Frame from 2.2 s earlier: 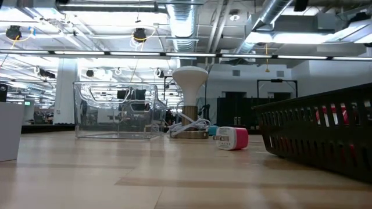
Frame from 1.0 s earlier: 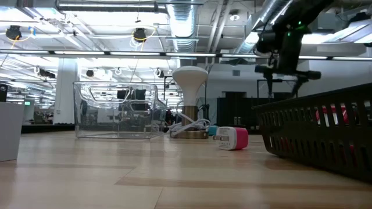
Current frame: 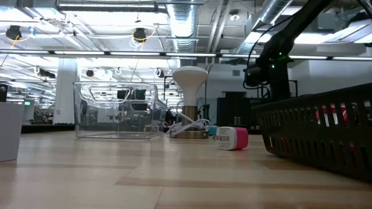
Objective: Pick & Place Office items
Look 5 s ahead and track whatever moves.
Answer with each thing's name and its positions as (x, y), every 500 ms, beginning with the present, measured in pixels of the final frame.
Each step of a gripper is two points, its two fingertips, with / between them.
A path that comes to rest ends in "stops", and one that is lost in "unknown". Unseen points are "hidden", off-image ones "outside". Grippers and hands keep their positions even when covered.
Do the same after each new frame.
blue office item: hidden hidden hidden hidden hidden (257, 62) hidden (328, 13) (356, 81) (359, 140) (359, 142)
robot's right gripper: (275, 130)/(294, 129) (272, 134)/(291, 133) (275, 141)/(294, 142) (278, 141)/(289, 141) (257, 125)/(269, 128) (241, 70)/(252, 80) outside/(306, 4) outside outside/(360, 97) (346, 59)/(329, 82) outside

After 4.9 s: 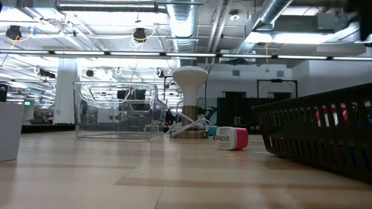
white charger block: hidden hidden hidden hidden hidden (286, 67) (178, 22) (133, 49) (123, 82) (124, 120) (123, 128)
robot's right gripper: (364, 26)/(357, 41) outside outside outside outside (271, 46)/(269, 54) (171, 14)/(175, 24) (125, 42)/(130, 50) (121, 67)/(127, 72) (121, 65)/(135, 75) outside/(128, 6)

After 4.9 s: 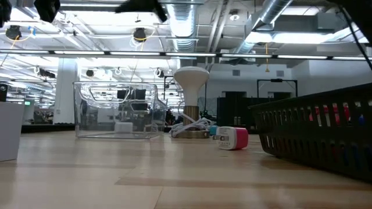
robot's right gripper: outside/(119, 13) (205, 8)/(217, 13) (235, 17)/(245, 29) (236, 75)/(243, 81) (224, 105)/(233, 109) (211, 110)/(224, 117) (205, 112)/(219, 116) (209, 119)/(223, 122) (208, 125)/(221, 128) stops

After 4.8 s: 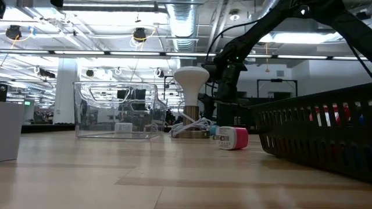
robot's right gripper: (209, 126)/(222, 129) (204, 131)/(217, 134) (205, 131)/(217, 134) (208, 132)/(212, 133) (206, 130)/(210, 131) (218, 116)/(218, 116) (248, 110)/(251, 110) (255, 118)/(271, 116) (266, 121)/(289, 126) (263, 127)/(286, 131) (262, 135)/(284, 139)

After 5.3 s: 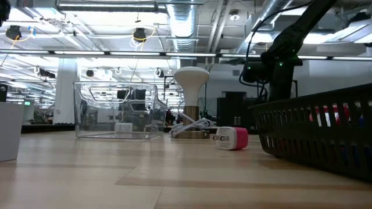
robot's right gripper: (263, 136)/(284, 140) (267, 137)/(278, 139) (257, 132)/(266, 134) (244, 87)/(252, 93) outside/(234, 8) outside outside outside outside outside outside

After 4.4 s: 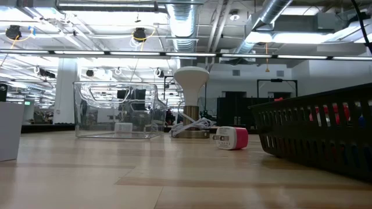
teal charger: hidden hidden hidden hidden (80, 5) (91, 26) (110, 62) (123, 90) (132, 107) (140, 122) (142, 128)
robot's left gripper: outside outside outside outside outside (92, 33)/(94, 25) (111, 64)/(114, 60) (133, 97)/(135, 94) (140, 119)/(142, 118) (142, 114)/(146, 113) (143, 76)/(145, 69)
robot's right gripper: outside outside outside outside outside outside/(275, 17) (272, 9)/(285, 34) (267, 10)/(279, 33) (265, 11)/(277, 35) (263, 13)/(275, 35) (261, 12)/(273, 35)

